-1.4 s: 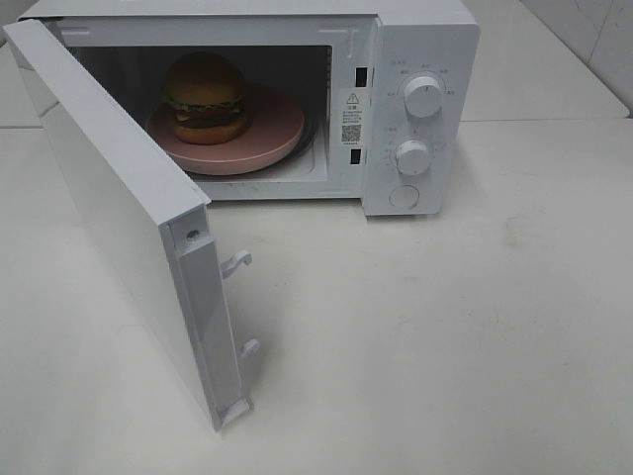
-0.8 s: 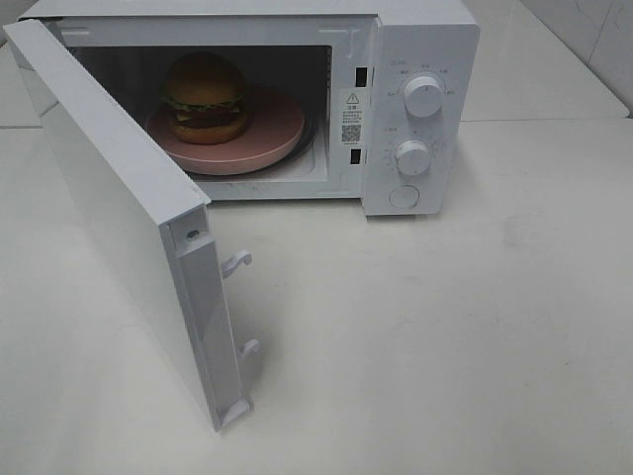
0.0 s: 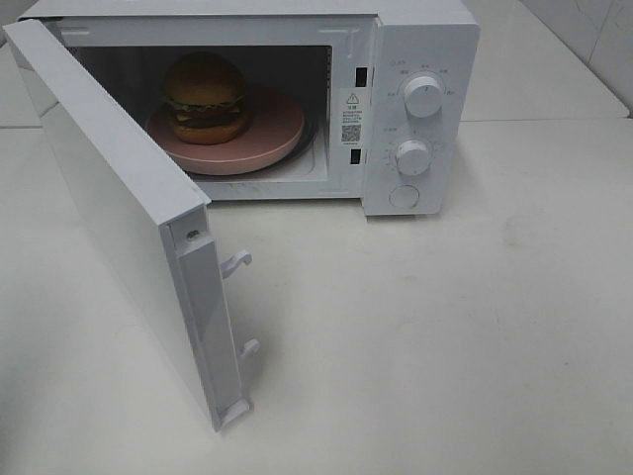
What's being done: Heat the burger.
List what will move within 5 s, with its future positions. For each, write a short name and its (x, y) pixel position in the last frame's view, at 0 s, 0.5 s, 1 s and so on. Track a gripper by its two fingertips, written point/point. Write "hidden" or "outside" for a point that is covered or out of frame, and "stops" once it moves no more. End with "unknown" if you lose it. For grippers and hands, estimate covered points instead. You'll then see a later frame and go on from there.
white microwave door: (135, 212) (135, 212) (135, 212) (136, 211) (137, 211) (147, 204) (184, 167) (202, 141) (204, 126) (204, 118) (204, 118)
left gripper: outside outside outside outside outside (93, 185)/(100, 190) (153, 164)/(160, 168) (201, 133)/(208, 137) (242, 111)/(251, 114) (273, 103)/(282, 105) (268, 119)/(277, 122)

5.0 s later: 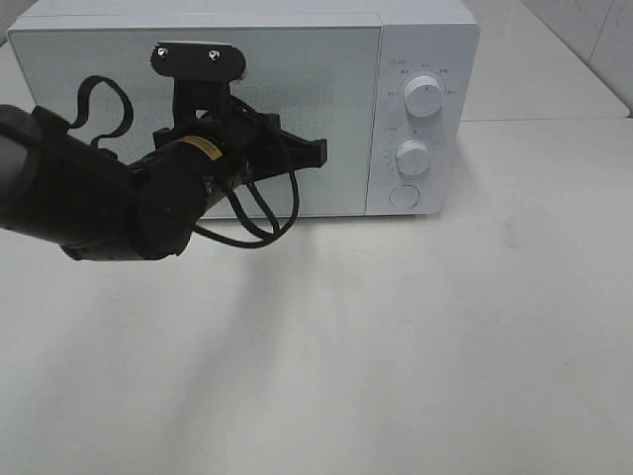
left gripper: (268, 119)/(277, 122) (331, 226)/(335, 233) (276, 262)/(273, 271) (158, 266)/(151, 277) outside outside outside outside outside outside outside

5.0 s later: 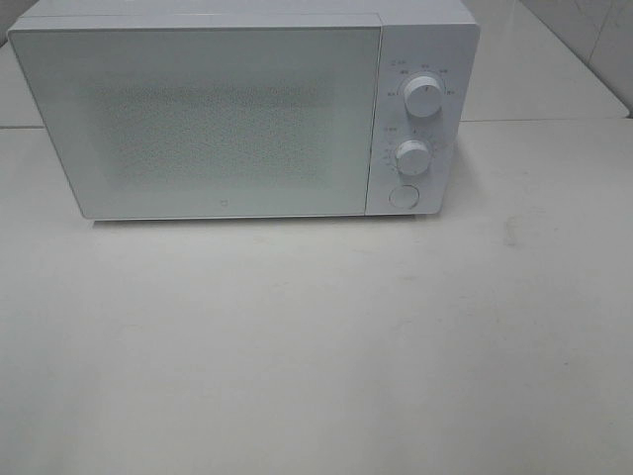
right gripper: outside outside outside outside outside (599, 128)/(631, 123) (574, 154)/(620, 151) (524, 168)/(589, 166) (475, 187)/(556, 185) (430, 183)/(511, 181) (400, 177)/(478, 176)

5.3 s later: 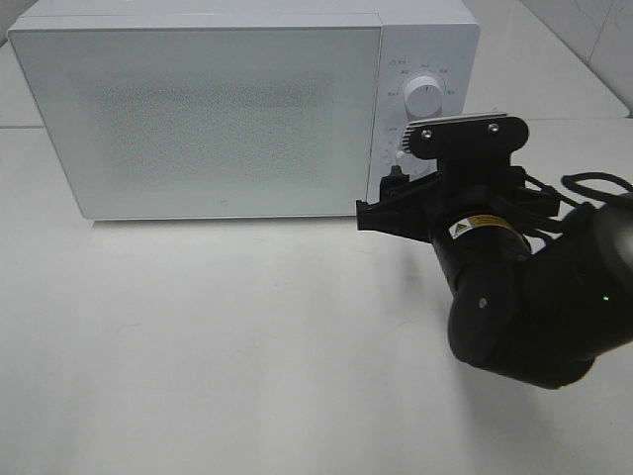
right gripper: (394, 173)/(467, 172) (381, 154)/(451, 154) (381, 149)/(447, 151) (387, 150)/(439, 152) (395, 153)/(430, 155) (395, 152)/(430, 158) (397, 147)/(429, 163) (401, 144)/(424, 169) (406, 141)/(419, 173) (411, 140)/(413, 175) (414, 139)/(409, 176)

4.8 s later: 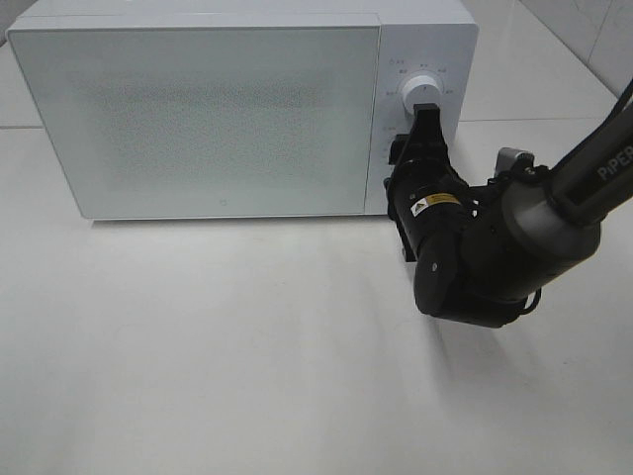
right gripper: (414, 140)/(409, 175) (414, 138)/(409, 177) (395, 126)/(395, 183) (368, 139)/(392, 195) (361, 192)/(392, 208) (390, 275)/(408, 252) (464, 267)/(478, 246) (556, 273)/(547, 252) outside outside outside

